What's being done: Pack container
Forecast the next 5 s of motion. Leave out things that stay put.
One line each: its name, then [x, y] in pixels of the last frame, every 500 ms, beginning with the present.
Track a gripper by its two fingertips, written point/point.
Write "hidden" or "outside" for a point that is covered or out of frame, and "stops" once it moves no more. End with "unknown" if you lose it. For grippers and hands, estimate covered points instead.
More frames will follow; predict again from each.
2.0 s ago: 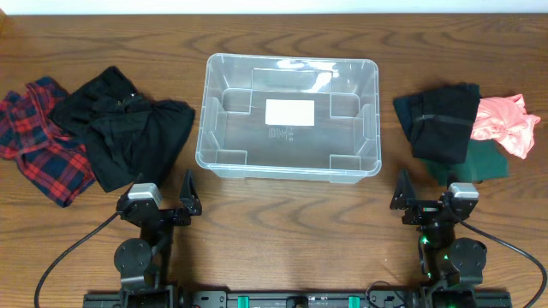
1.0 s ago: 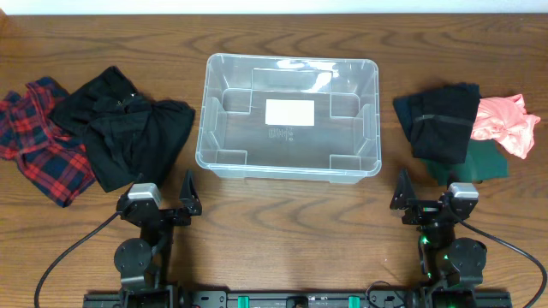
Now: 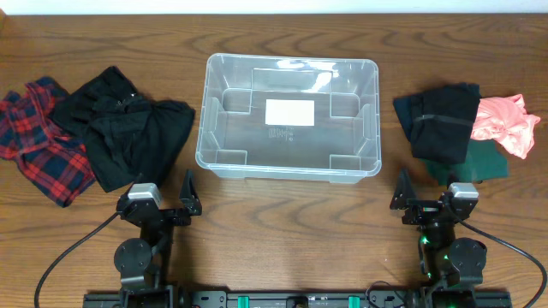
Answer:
robot's left gripper: [144, 173]/[188, 171] [144, 173]/[188, 171] [144, 173]/[188, 171] [144, 173]/[188, 171] [144, 173]/[188, 171] [144, 173]/[188, 171] [144, 173]/[188, 171] [144, 173]/[188, 171] [143, 173]/[187, 170] [117, 153]/[164, 141] [136, 163]/[177, 151]

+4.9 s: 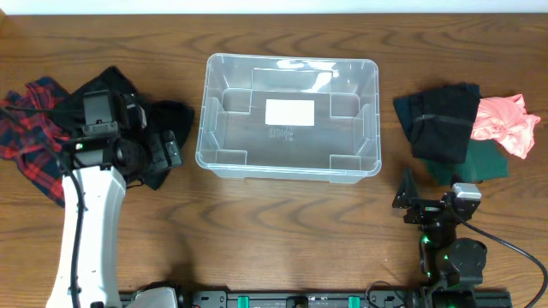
black garment: [127, 129] [127, 129] [127, 129] [127, 129] [125, 125] [122, 118] [118, 102] [125, 82] [147, 79] [190, 89] [221, 97]
robot's left gripper: [135, 162]/[177, 150] [138, 162]/[180, 153] [144, 154]/[183, 146] [143, 152]/[182, 149] [146, 154]/[180, 155] [158, 151]/[159, 151] [122, 92]/[123, 92] [124, 77]/[125, 77] [153, 70]/[154, 70] [197, 71]/[198, 71] [244, 81]/[245, 81]

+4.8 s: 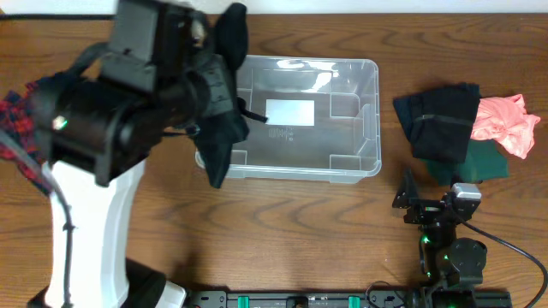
black garment: [216, 96] [228, 99] [238, 102] [245, 106] [253, 110] [271, 117] [290, 125] [301, 130] [300, 129] stops
robot's left gripper: [222, 80]/[223, 80] [248, 82]/[249, 82] [237, 82]/[239, 82] [242, 84]/[243, 83] [236, 85]/[251, 82] [256, 78]/[287, 74] [280, 100]/[284, 101] [313, 151]/[314, 152] [324, 156]/[325, 156] [331, 150]/[332, 150] [323, 134]/[324, 134]

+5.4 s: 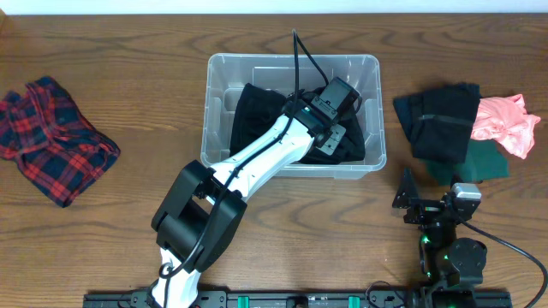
red plaid shirt: [53, 142] [53, 142] [53, 142] [53, 142] [53, 142] [53, 142] [53, 142] [55, 140] [69, 129] [127, 84] [233, 93]
robot's left gripper: [323, 129]/[324, 130] [304, 103]/[325, 115] [132, 92]/[170, 89] [81, 142]/[113, 127] [86, 150]/[121, 135] [76, 147]/[111, 130] [77, 156]/[110, 139] [97, 150]/[98, 150] [93, 116]/[94, 115] [115, 60]/[116, 60] [236, 69]/[237, 70]

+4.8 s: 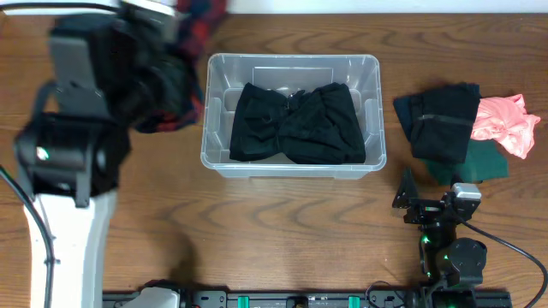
red plaid shirt: [178, 68] [315, 130] [327, 119] [338, 108] [346, 105] [319, 126] [304, 132] stops
robot's left gripper: [186, 57]/[187, 57] [271, 69]/[271, 70] [300, 17]/[300, 18] [302, 20]/[303, 21] [313, 54]/[313, 55] [273, 72]/[299, 106] [262, 54]/[296, 89] [303, 107]/[304, 108] [325, 148]/[326, 149] [325, 153]/[325, 154] [319, 125]/[320, 126]

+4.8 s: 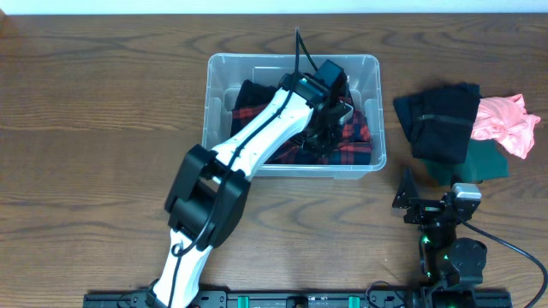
robot's left gripper: [324, 149]/[325, 149] [311, 112]/[312, 113] [293, 116]/[294, 116] [254, 93]/[272, 100] [113, 90]/[167, 90] [40, 120]/[92, 97] stops
robot's right gripper: [408, 169]/[452, 174] [408, 169]/[452, 174] [408, 169]/[452, 174] [408, 169]/[452, 174] [408, 169]/[452, 174] [412, 167]/[457, 174] [442, 149]/[493, 163] [440, 107]/[490, 121] [448, 124]/[489, 146] [437, 130]/[470, 146] [448, 137]/[450, 138]

